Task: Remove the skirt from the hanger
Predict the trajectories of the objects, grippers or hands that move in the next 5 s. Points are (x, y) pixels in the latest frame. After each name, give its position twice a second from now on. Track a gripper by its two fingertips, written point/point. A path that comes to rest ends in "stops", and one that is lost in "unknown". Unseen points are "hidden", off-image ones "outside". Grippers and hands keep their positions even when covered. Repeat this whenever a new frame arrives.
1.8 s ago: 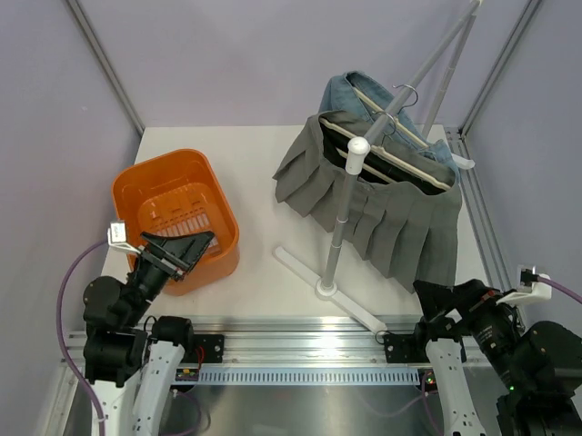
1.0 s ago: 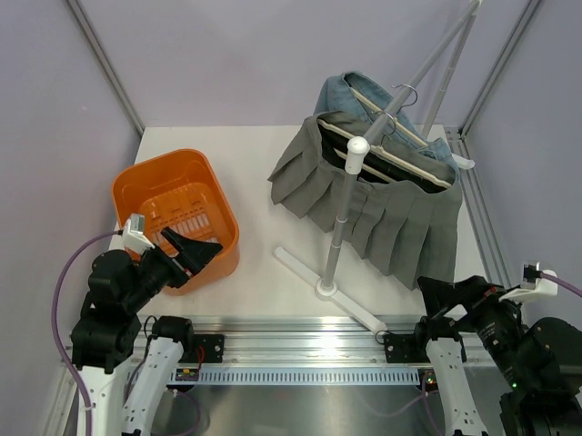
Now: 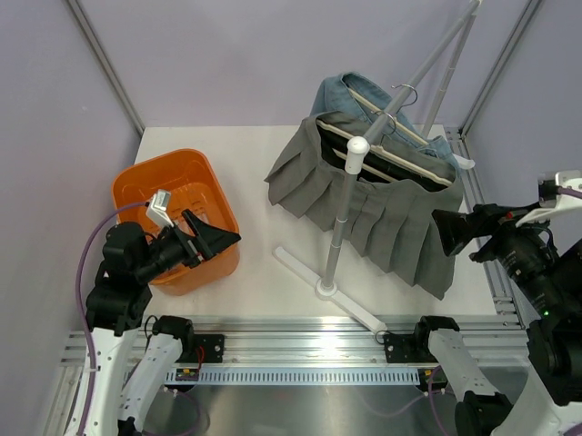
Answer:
grey pleated skirt: (368, 194) (365, 194) (361, 192) (368, 195) (364, 192) (358, 191) (361, 191) (360, 189) (358, 190) (358, 190) (357, 196)
cream plastic hanger: (382, 157) (380, 156) (379, 155) (384, 157) (380, 155) (375, 154) (373, 152) (371, 148) (369, 148) (369, 148) (373, 158)
robot's right gripper: (437, 209)/(476, 204) (431, 192)/(468, 186) (422, 197)/(455, 189) (439, 194)/(477, 191) (425, 191)/(459, 183) (413, 200)/(430, 192) (407, 196)/(412, 192) (406, 189)/(408, 187) (404, 187)/(407, 185) (406, 187)/(409, 185) (410, 197)/(413, 195)

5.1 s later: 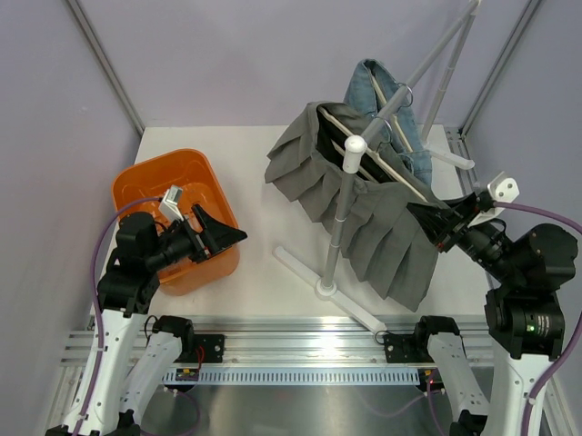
grey pleated skirt: (357, 197) (363, 219) (362, 226) (359, 223) (346, 216) (344, 215) (343, 216) (344, 219) (341, 217) (335, 218) (332, 215)
cream plastic hanger: (374, 160) (375, 178) (366, 184) (354, 179) (339, 173) (335, 173) (334, 175) (334, 178) (332, 178) (330, 179) (327, 176)
blue denim skirt: (386, 148) (383, 150) (379, 153) (377, 155) (377, 158) stops
robot's left gripper: (231, 243)/(246, 233) (232, 242)/(247, 231) (245, 223)/(248, 209) (288, 204)/(283, 183) (297, 167)/(289, 145) (311, 174)/(310, 153) (313, 173)/(314, 157) (320, 170)/(320, 164) (318, 167)/(318, 164) (318, 168)/(318, 165) (312, 160)/(313, 157)
robot's right gripper: (411, 202)/(414, 199) (411, 221)/(414, 219) (403, 235)/(405, 233) (392, 210)/(394, 209) (371, 200)/(373, 198) (369, 199)/(371, 197) (369, 202)/(371, 200) (369, 206)/(371, 204) (367, 206)/(369, 204) (368, 227)/(386, 205) (369, 239)/(385, 222)

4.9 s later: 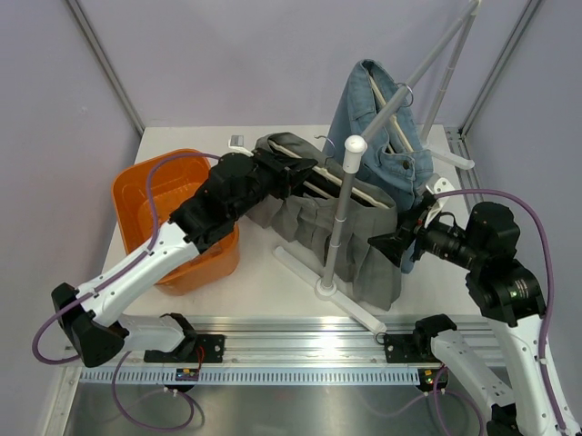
grey pleated skirt: (333, 215) (330, 210) (333, 210) (340, 220) (339, 220) (304, 211) (267, 195) (277, 195) (286, 194) (291, 195) (293, 195)
cream plastic hanger: (327, 177) (323, 170) (325, 170) (329, 176) (325, 172) (314, 177) (306, 182) (322, 184) (337, 185) (342, 186) (346, 186)
robot's left gripper: (313, 163)/(314, 161) (308, 153)/(308, 150) (307, 151)/(307, 148) (308, 158)/(308, 155) (302, 149)/(301, 146) (292, 148)/(292, 145) (289, 155)/(290, 152) (311, 155)/(311, 152) (322, 156)/(323, 153) (328, 156)/(329, 153) (331, 158)/(332, 155)
robot's right gripper: (369, 238)/(385, 220) (377, 236)/(379, 233) (388, 237)/(388, 237) (402, 245)/(402, 245) (403, 243)/(403, 243) (386, 231)/(396, 226) (383, 229)/(404, 216) (377, 216)/(387, 208) (372, 214)/(383, 204) (368, 216)/(377, 207) (369, 212)/(371, 210)

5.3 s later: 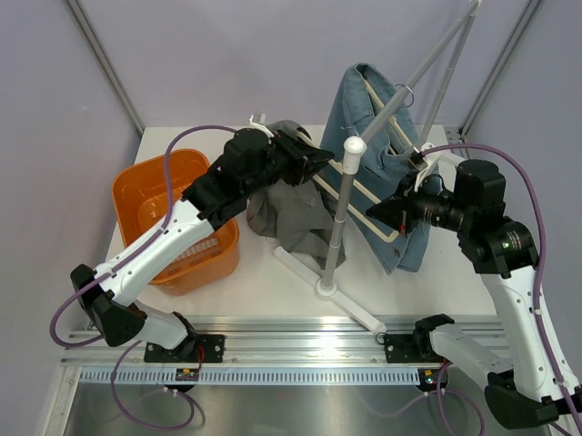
grey pleated skirt: (294, 195) (294, 204) (293, 206) (293, 204) (291, 202) (292, 202) (293, 202) (290, 203) (290, 203) (273, 196) (251, 183)
cream plastic hanger: (347, 185) (346, 191) (345, 194) (346, 199) (346, 200) (346, 202) (346, 204) (346, 206) (349, 209) (368, 218) (383, 228)
robot's left gripper: (331, 157)/(332, 155) (321, 167)/(336, 140) (264, 165)/(284, 145) (227, 202)/(259, 198) (242, 183)/(271, 193) (263, 188)/(288, 202) (252, 185)/(279, 192) (256, 183)/(283, 191) (273, 186)/(273, 186) (252, 144)/(252, 144) (236, 133)/(236, 133)
robot's right gripper: (369, 210)/(369, 210) (369, 216)/(369, 216) (370, 217)/(370, 217) (370, 222)/(370, 222) (369, 225)/(369, 225) (369, 226)/(369, 226) (370, 230)/(370, 230) (369, 232)/(369, 232) (373, 236)/(373, 236) (405, 252)/(405, 252) (420, 264)/(420, 264)

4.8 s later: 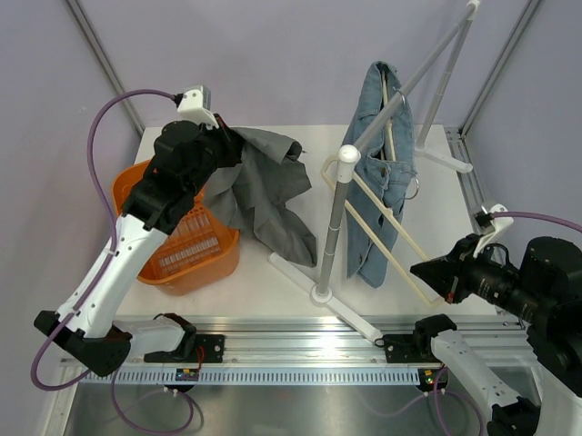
grey pleated skirt: (261, 189) (229, 169) (172, 146) (161, 148) (197, 198) (193, 214) (186, 229) stops
cream plastic hanger: (383, 229) (385, 226) (384, 227) (380, 228) (377, 231) (378, 230) (373, 229) (373, 232) (375, 232) (376, 217) (373, 191)
robot's left gripper: (242, 135)/(242, 135) (198, 107)/(198, 107) (115, 54)/(115, 54) (137, 73)/(137, 73) (171, 159)/(171, 159) (150, 187)/(150, 187) (131, 195)/(131, 195) (206, 206)/(206, 206) (207, 221)/(207, 221) (194, 220)/(221, 204) (203, 197)/(230, 186)
robot's right gripper: (414, 265)/(414, 265) (419, 264)/(419, 264) (419, 264)/(419, 264) (415, 262)/(415, 262) (412, 265)/(412, 265) (414, 264)/(414, 264) (408, 263)/(408, 263) (407, 266)/(407, 266) (408, 266)/(408, 266) (410, 253)/(410, 253) (407, 224)/(407, 224)

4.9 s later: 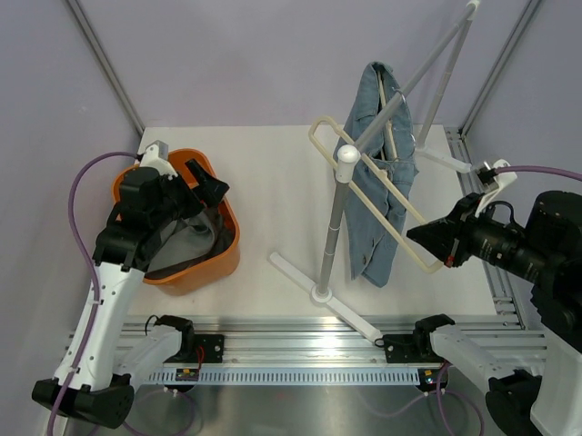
cream plastic hanger: (376, 193) (365, 183) (355, 181) (353, 189) (364, 183) (369, 181) stops
blue denim skirt: (378, 173) (380, 173) (379, 173) (379, 173) (379, 173) (379, 173) (380, 173) (376, 169) (370, 160) (368, 163) (374, 163)
robot's left gripper: (199, 197)/(226, 185) (215, 200)/(240, 192) (217, 199)/(242, 191) (220, 200)/(245, 192) (225, 203)/(250, 196) (228, 207)/(253, 201) (228, 208)/(254, 203) (229, 208)/(254, 203) (229, 207)/(254, 202) stops
robot's right gripper: (410, 229)/(410, 229) (399, 214)/(399, 214) (391, 213)/(391, 213) (387, 220)/(387, 219) (386, 221)/(403, 211) (405, 194)/(429, 186) (399, 188)/(423, 184) (394, 192)/(413, 189) (398, 182)/(399, 182) (406, 184)/(406, 184) (410, 181)/(411, 181)

